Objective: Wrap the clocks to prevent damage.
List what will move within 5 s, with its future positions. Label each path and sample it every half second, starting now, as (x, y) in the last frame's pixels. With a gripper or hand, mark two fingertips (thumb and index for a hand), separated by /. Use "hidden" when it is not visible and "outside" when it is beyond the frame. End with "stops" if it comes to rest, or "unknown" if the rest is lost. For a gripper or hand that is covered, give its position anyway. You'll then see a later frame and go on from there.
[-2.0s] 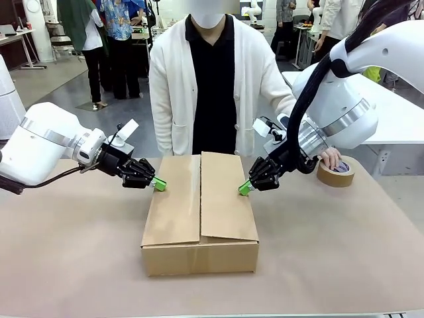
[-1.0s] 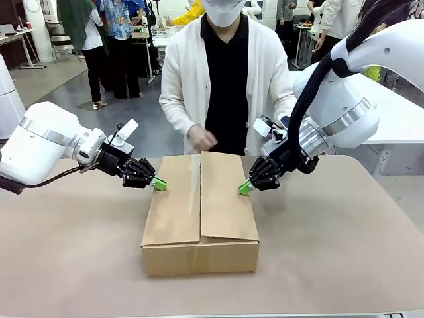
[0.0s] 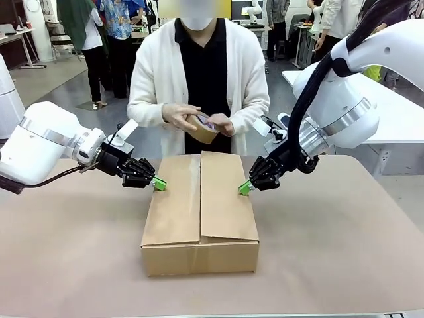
roll of brown packing tape: (202, 129) (202, 133) (201, 145) (199, 166) (199, 170) (196, 167) (197, 166) (197, 166) (197, 166) (197, 162) (197, 156)
hand on the left: (201, 109)/(199, 114) (197, 121)/(200, 129) (195, 142)/(199, 154) (195, 178)/(195, 193) (199, 213)/(197, 231) (196, 232)/(196, 245) (200, 236)/(198, 251) (206, 249)/(200, 261) (209, 236)/(204, 254) (217, 229)/(205, 253) (221, 227)/(205, 254)
hand on the right: (207, 120)/(216, 127) (199, 115)/(208, 125) (194, 122)/(203, 134) (194, 144)/(205, 158) (195, 150)/(211, 166) (196, 154)/(209, 167) (197, 154)/(209, 167) (197, 156)/(209, 169) (197, 157)/(209, 169) (194, 147)/(206, 159) (194, 138)/(204, 150)

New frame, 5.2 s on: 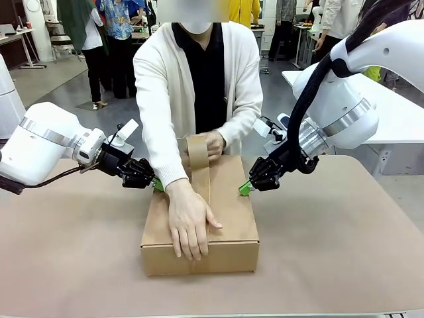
roll of brown packing tape: (197, 153) (198, 143) (198, 138) (197, 145) (198, 151) (199, 155) (200, 156) (210, 153) (263, 150) (293, 160) (322, 170)
hand on the left: (221, 227)/(205, 254) (221, 226)/(205, 254) (221, 225)/(205, 254) (221, 226)/(205, 254) (222, 224)/(207, 253) (223, 221)/(208, 252) (220, 180)/(210, 201) (211, 154)/(212, 166) (209, 158)/(214, 164) outside outside
hand on the right: (195, 136)/(205, 148) (194, 125)/(203, 136) (196, 122)/(205, 133) (197, 135)/(206, 142) (198, 142)/(207, 149) (199, 148)/(209, 154) (199, 148)/(209, 154) (207, 142)/(217, 151) (249, 136)/(259, 143) outside outside

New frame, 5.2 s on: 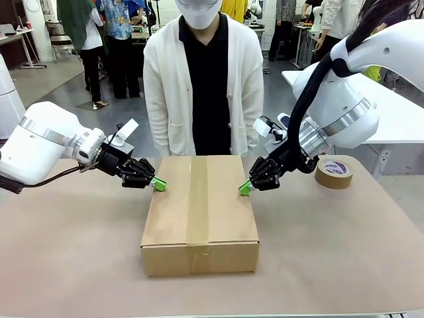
brown cardboard box: (200, 215) (200, 215) (200, 215) (200, 215) (221, 193) (246, 164) (272, 136) (299, 121) (326, 106) (351, 96) (368, 99)
hand on the left: outside outside (168, 134)/(165, 141) (169, 150)/(158, 169) (183, 141)/(175, 160) (201, 124)/(198, 140) (219, 107)/(221, 121) (256, 101)/(263, 112) (292, 94)/(305, 103) (326, 90)/(340, 101) (345, 96)/(354, 108)
hand on the right: outside outside (231, 133)/(235, 140) (237, 150)/(245, 173) (245, 139)/(253, 160) (252, 120)/(261, 133) (260, 101)/(268, 107) (276, 93)/(283, 98) (293, 84)/(298, 89) (312, 78)/(316, 82) (329, 81)/(333, 85)
robot's left gripper: (165, 187)/(165, 187) (120, 144)/(120, 144) (68, 109)/(68, 109) (66, 111)/(66, 111) (66, 111)/(66, 110) (66, 111)/(66, 110) (66, 111)/(66, 110) (54, 116)/(70, 103) (43, 118)/(66, 101) (44, 119)/(67, 103) (48, 116)/(68, 101)
robot's right gripper: (241, 193)/(241, 193) (268, 137)/(268, 137) (329, 91)/(329, 91) (331, 97)/(331, 97) (332, 95)/(332, 95) (332, 95)/(332, 95) (332, 95)/(332, 95) (333, 88)/(341, 100) (339, 94)/(354, 107) (338, 98)/(353, 111) (339, 105)/(355, 116)

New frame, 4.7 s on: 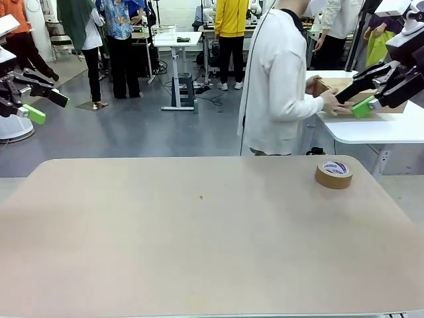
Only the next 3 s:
brown cardboard box: (360, 95) (374, 102) stops
hand on the left: (337, 89)/(348, 103) (350, 101)/(357, 111) (349, 101)/(362, 108) (350, 99)/(363, 109) stops
hand on the right: (321, 77)/(325, 81) (335, 83)/(338, 87) stops
robot's left gripper: (45, 120)/(68, 104) (47, 117)/(68, 102) (46, 111)/(65, 99) (27, 123)/(42, 110) (23, 120)/(36, 107) stops
robot's right gripper: (338, 101)/(353, 113) (339, 104)/(355, 116) (347, 103)/(361, 116) (353, 118)/(367, 133) (352, 112)/(366, 128) stops

